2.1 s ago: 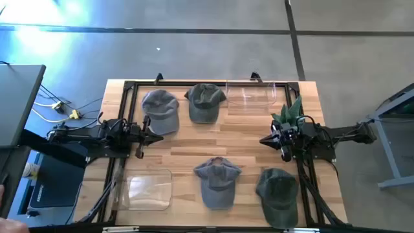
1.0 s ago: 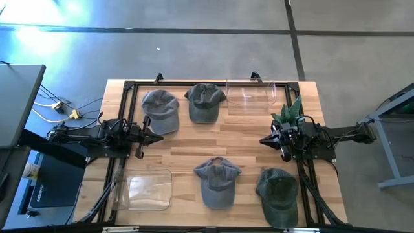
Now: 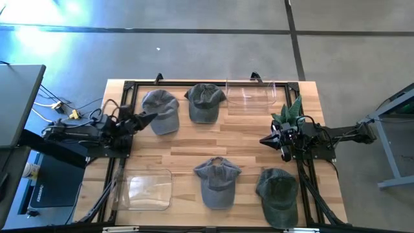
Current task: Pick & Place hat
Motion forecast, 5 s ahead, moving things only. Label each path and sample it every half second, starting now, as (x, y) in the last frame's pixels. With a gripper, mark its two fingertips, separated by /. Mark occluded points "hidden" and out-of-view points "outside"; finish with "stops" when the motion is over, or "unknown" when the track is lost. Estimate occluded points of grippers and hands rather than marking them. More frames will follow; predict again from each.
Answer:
blue-gray baseball cap: (217, 183) (217, 183) (217, 183) (217, 183) (218, 183) (225, 164) (229, 162) (232, 160) (233, 163) (231, 165) (231, 159)
robot's left gripper: (159, 116)/(159, 116) (197, 139)/(197, 139) (212, 162)/(213, 167) (217, 165)/(220, 173) (220, 171)/(220, 172) (229, 161)/(229, 162) (231, 157)/(231, 157) (232, 155)/(232, 156) (233, 158)/(233, 159) (230, 159)/(230, 159) (229, 158)/(229, 159)
robot's right gripper: (260, 142)/(260, 141) (260, 142)/(260, 141) (260, 142)/(260, 141) (260, 142)/(260, 141) (260, 142)/(260, 141) (261, 140)/(261, 140) (276, 124)/(275, 123) (252, 138)/(249, 131) (254, 132)/(253, 125) (246, 142)/(244, 138) (247, 147)/(239, 143)

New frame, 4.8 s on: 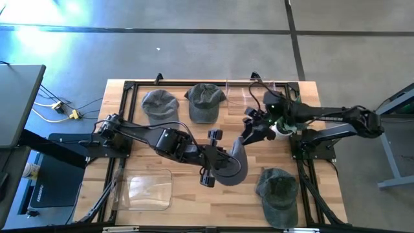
blue-gray baseball cap: (230, 164) (232, 151) (229, 165) (229, 169) (230, 171) (231, 171) (233, 170) (237, 170) (241, 170) (245, 170) (246, 173)
robot's left gripper: (230, 158)/(229, 159) (227, 158)/(227, 159) (226, 160)/(226, 161) (228, 161)/(228, 161) (228, 161)/(228, 162) (229, 161)/(229, 162) (223, 164)/(223, 169) (204, 146)/(206, 152) (216, 163)/(216, 165) (242, 155)/(242, 155) (235, 151)/(235, 151)
robot's right gripper: (243, 144)/(238, 141) (252, 154)/(243, 150) (253, 135)/(251, 128) (247, 151)/(239, 140) (249, 171)/(242, 165) (244, 170)/(244, 170) (242, 159)/(242, 159) (249, 162)/(249, 162) (255, 169)/(255, 169) (251, 164)/(251, 164) (253, 165)/(253, 165)

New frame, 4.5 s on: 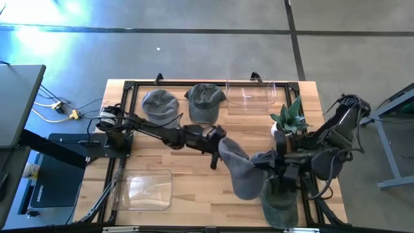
blue-gray baseball cap: (245, 170) (246, 173) (248, 176) (249, 179) (262, 192) (251, 187) (247, 185) (245, 185) (244, 186) (241, 183) (236, 179)
robot's left gripper: (242, 155)/(242, 155) (235, 151)/(235, 151) (234, 146)/(234, 146) (242, 142)/(242, 142) (237, 147)/(236, 149) (243, 162)/(236, 163) (241, 174)/(233, 174) (249, 163)/(245, 164) (253, 164)/(246, 169) (253, 169)/(243, 173) (245, 164)/(244, 165)
robot's right gripper: (251, 164)/(251, 164) (253, 165)/(253, 165) (253, 164)/(253, 164) (254, 165)/(254, 165) (257, 182)/(257, 182) (251, 176)/(251, 176) (252, 175)/(252, 175) (250, 187)/(250, 187) (246, 182)/(246, 182) (250, 173)/(250, 173) (255, 176)/(255, 176)

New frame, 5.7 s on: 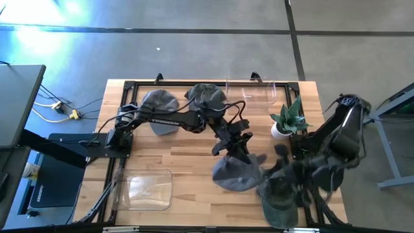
blue-gray baseball cap: (237, 173) (231, 170) (229, 166) (226, 168) (234, 166) (249, 178) (254, 184) (237, 181) (253, 195) (232, 173) (229, 170)
robot's left gripper: (251, 163)/(251, 163) (242, 159)/(241, 159) (238, 157)/(238, 158) (238, 157)/(238, 157) (241, 151)/(240, 152) (237, 145)/(232, 148) (246, 161)/(246, 161) (192, 178)/(191, 178) (233, 167)/(233, 167) (235, 173)/(234, 173) (195, 171)/(195, 171)
robot's right gripper: (268, 186)/(264, 176) (276, 177)/(276, 166) (256, 171)/(256, 159) (254, 173)/(250, 159) (257, 175)/(256, 173) (283, 180)/(282, 179) (281, 177)/(280, 175) (274, 175)/(273, 174) (287, 185)/(287, 184) (266, 171)/(266, 170) (273, 169)/(273, 168)

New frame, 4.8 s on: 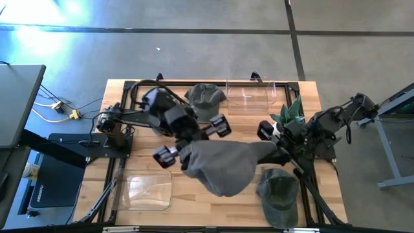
blue-gray baseball cap: (226, 166) (235, 177) (223, 167) (228, 179) (223, 141) (220, 136) (221, 145) (222, 155) (223, 164) (223, 158) (223, 161)
robot's left gripper: (200, 170)/(200, 171) (228, 172)/(227, 172) (198, 183)/(198, 183) (238, 147)/(238, 147) (216, 94)/(216, 94) (194, 104)/(194, 104) (202, 103)/(204, 108) (225, 135)/(224, 140) (220, 144)/(218, 150) (219, 127)/(218, 134) (219, 109)/(219, 116)
robot's right gripper: (260, 161)/(259, 161) (272, 165)/(271, 165) (263, 161)/(262, 161) (265, 171)/(265, 171) (258, 142)/(257, 142) (253, 133)/(253, 133) (257, 150)/(257, 150) (255, 157)/(255, 157) (252, 161)/(252, 161) (248, 156)/(248, 156) (245, 160)/(245, 160)

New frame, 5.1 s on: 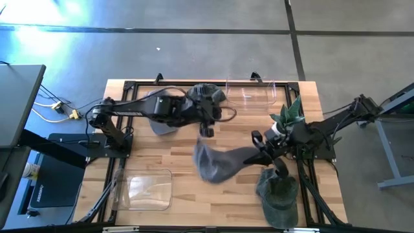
blue-gray baseball cap: (223, 162) (221, 157) (235, 125) (238, 126) (241, 130) (243, 131) (244, 133) (244, 134) (242, 134) (242, 134) (246, 134)
robot's left gripper: (218, 101)/(219, 109) (206, 90)/(209, 98) (192, 102)/(197, 109) (215, 131)/(217, 138) (231, 138)/(230, 152) (227, 156)/(220, 165) (224, 145)/(222, 156) (236, 153)/(235, 164) (225, 149)/(223, 156) (218, 149)/(217, 155) (230, 147)/(227, 161)
robot's right gripper: (245, 163)/(245, 163) (246, 153)/(245, 152) (254, 130)/(254, 129) (256, 131)/(256, 131) (256, 134)/(256, 134) (257, 135)/(257, 135) (256, 135)/(256, 134) (256, 134)/(256, 134) (256, 137)/(256, 137) (257, 137)/(257, 136) (264, 136)/(264, 135)

